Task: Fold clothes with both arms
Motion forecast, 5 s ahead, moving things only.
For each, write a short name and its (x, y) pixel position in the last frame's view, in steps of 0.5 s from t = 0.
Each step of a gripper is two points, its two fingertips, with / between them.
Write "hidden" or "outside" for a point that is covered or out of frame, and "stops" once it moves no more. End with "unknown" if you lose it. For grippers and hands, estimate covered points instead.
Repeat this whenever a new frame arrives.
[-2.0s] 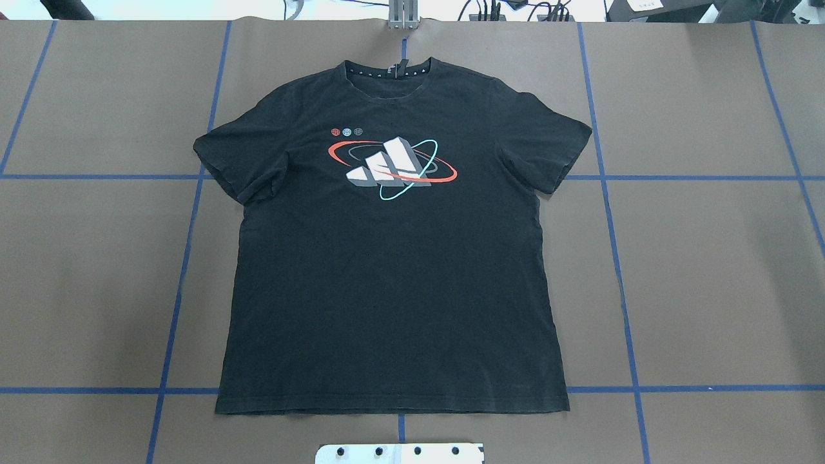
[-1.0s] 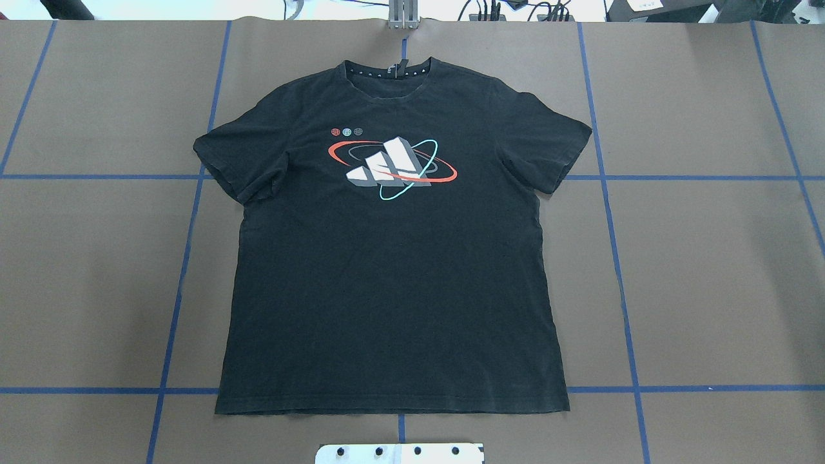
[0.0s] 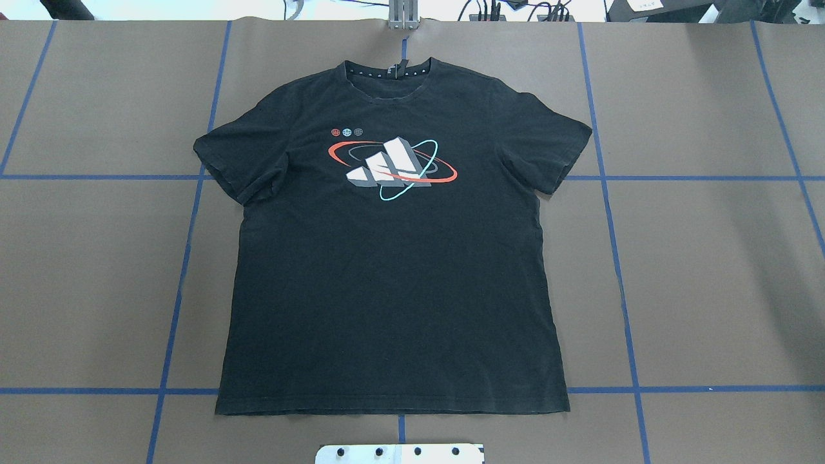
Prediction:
robot's left gripper: outside outside/(51, 25) (94, 7)/(134, 31) (122, 24)/(163, 46) stops
robot's right gripper: outside (764, 53)/(811, 47) (640, 59)/(685, 59) (595, 95)/(635, 97) (584, 126)/(619, 125) (577, 139)/(602, 137) (584, 139)/(590, 138) (589, 129)/(589, 129) (565, 111)/(565, 111) (497, 118)/(497, 118) (468, 128)/(468, 128)

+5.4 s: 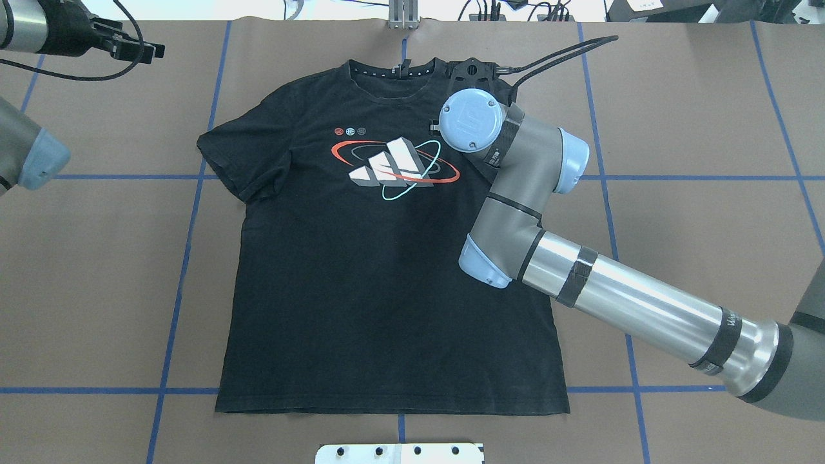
robot's left gripper: (122, 29)/(161, 51) (133, 50)/(174, 62) (164, 102)/(204, 105) (171, 129)/(209, 132) (189, 136)/(216, 138) (204, 135)/(210, 136) (215, 129)/(215, 129) (259, 120)/(259, 120) (312, 133)/(312, 133) (321, 133)/(330, 132) (309, 121)/(352, 129)
robot's right gripper: (461, 130)/(473, 131) (482, 90)/(527, 88) (585, 81)/(634, 73) (627, 95)/(673, 85) (634, 97)/(681, 87) (633, 96)/(680, 87) (633, 96)/(680, 87) (634, 97)/(681, 87) (633, 97)/(680, 88) (631, 98)/(678, 91) (641, 104)/(689, 100)

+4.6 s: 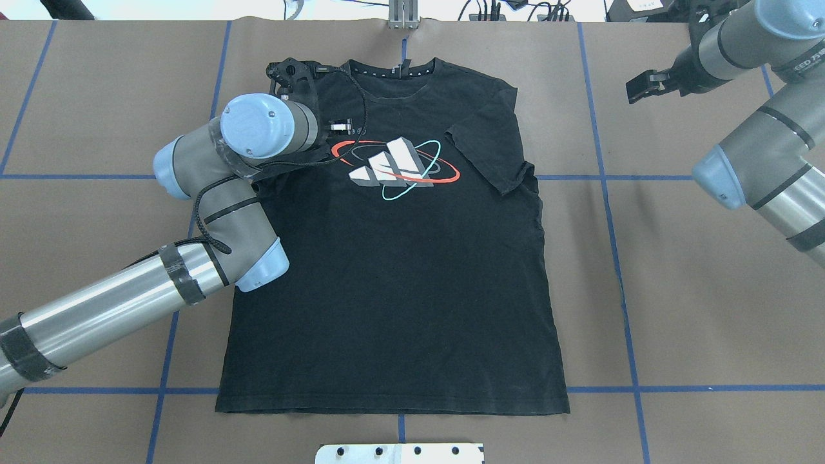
robot's left gripper: (321, 130)/(335, 130) (310, 124)/(356, 134) (277, 173)/(322, 187) (213, 258)/(257, 269) (195, 330)/(240, 340) (202, 378)/(244, 386) (212, 400)/(242, 405) (216, 404)/(236, 408) (226, 405)/(227, 405) stops
robot's right gripper: (631, 98)/(678, 91) (645, 105)/(694, 104) (623, 149)/(675, 153) (546, 272)/(601, 275) (526, 348)/(581, 350) (524, 360)/(580, 362) (524, 358)/(580, 360) (524, 358)/(579, 360) (525, 358)/(581, 360) (535, 369)/(590, 371) (536, 383)/(589, 385)

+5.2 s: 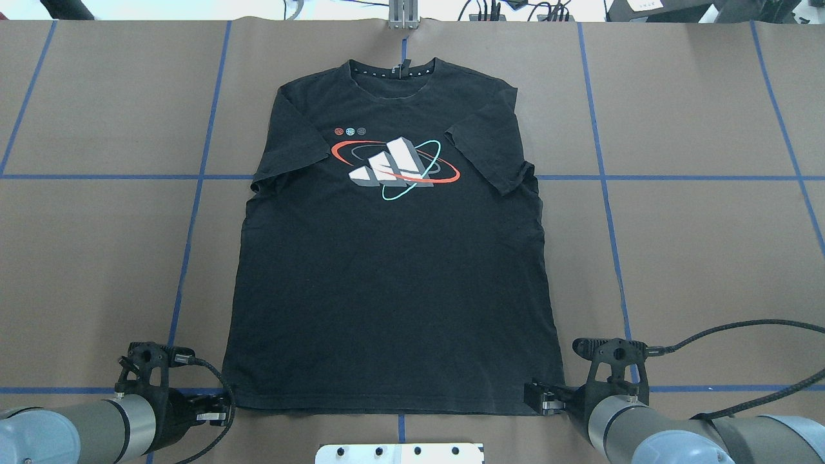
black printed T-shirt: (393, 244) (393, 244) (393, 244) (393, 244) (393, 244) (393, 244) (392, 242) (394, 245) (405, 258) (410, 259) (412, 252)
robot's left gripper: (227, 397)/(228, 397) (222, 393)/(223, 394) (222, 393)/(223, 393) (222, 393)/(223, 393) (222, 391)/(223, 392) (221, 391)/(222, 392) (223, 391)/(224, 391) (229, 399)/(231, 399) (260, 417)/(262, 417) outside (265, 398)/(267, 398)
robot's right gripper: (537, 388)/(589, 390) (546, 399)/(590, 400) (552, 403)/(586, 403) (557, 406)/(581, 406) (559, 407)/(578, 407) (565, 406)/(565, 406) (559, 389)/(559, 389) (567, 352)/(568, 352) (576, 404)/(577, 404) outside (579, 363)/(580, 363)

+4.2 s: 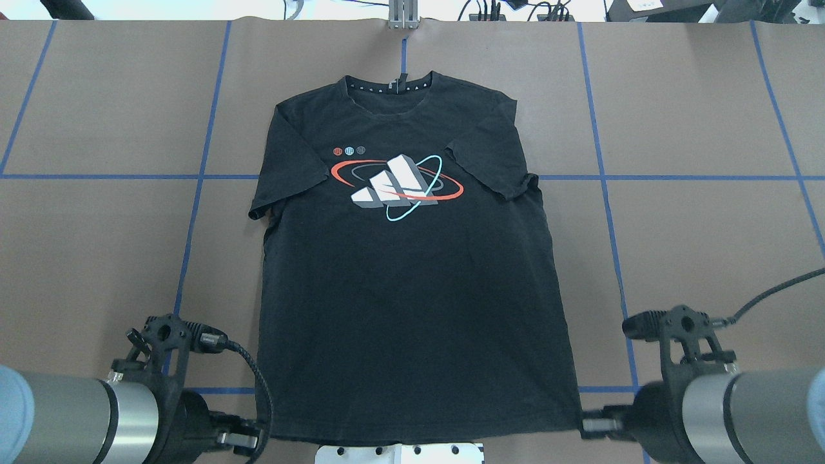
black printed T-shirt: (409, 263) (411, 256) (413, 250) (415, 243) (414, 238) (413, 233) (411, 228) (407, 219) stops
robot's left gripper: (266, 455)/(267, 456) outside (265, 322)/(266, 322) (259, 214)/(260, 214) (254, 186)/(255, 186) (259, 161)/(260, 161) (261, 151)/(262, 151) (259, 141)/(260, 141) (258, 128)/(260, 128) stops
robot's right gripper: (594, 462)/(594, 462) outside (573, 309)/(573, 309) (577, 212)/(577, 212) (576, 173)/(576, 173) (568, 153)/(568, 153) (561, 152)/(562, 152) (566, 152)/(566, 152) (571, 145)/(571, 145) stops

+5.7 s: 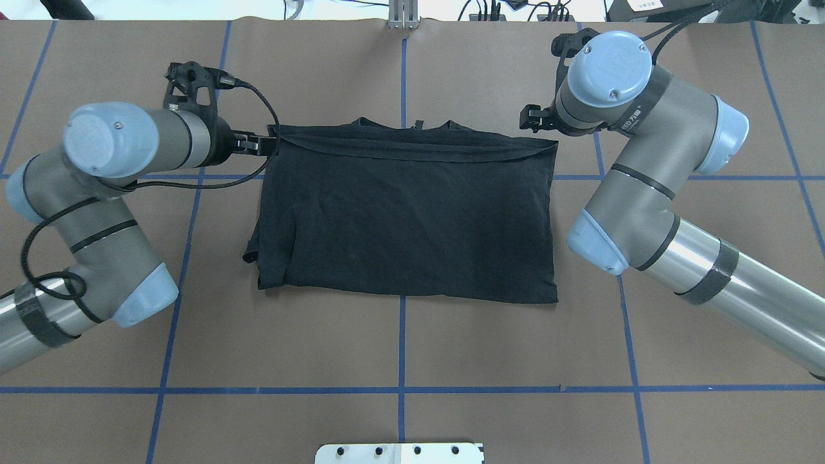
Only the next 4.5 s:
black printed T-shirt: (407, 213) (407, 213) (407, 213) (407, 213) (407, 213) (407, 213) (397, 208) (369, 193) (346, 177) (344, 173)
robot's left gripper: (226, 136)/(273, 145) (218, 185)/(264, 194) (233, 247)/(277, 251) (245, 265)/(277, 267) (260, 271)/(273, 272) (266, 274)/(267, 274) (224, 222)/(225, 222) (195, 138)/(196, 139) (213, 83)/(214, 84) (189, 68)/(218, 83)
robot's right gripper: (539, 129)/(586, 129) (548, 137)/(599, 135) (546, 136)/(598, 134) (544, 136)/(596, 134) (542, 137)/(593, 134) (539, 137)/(590, 135) (539, 139)/(590, 137) (539, 141)/(590, 139) (538, 141)/(589, 139) (518, 133)/(567, 134)

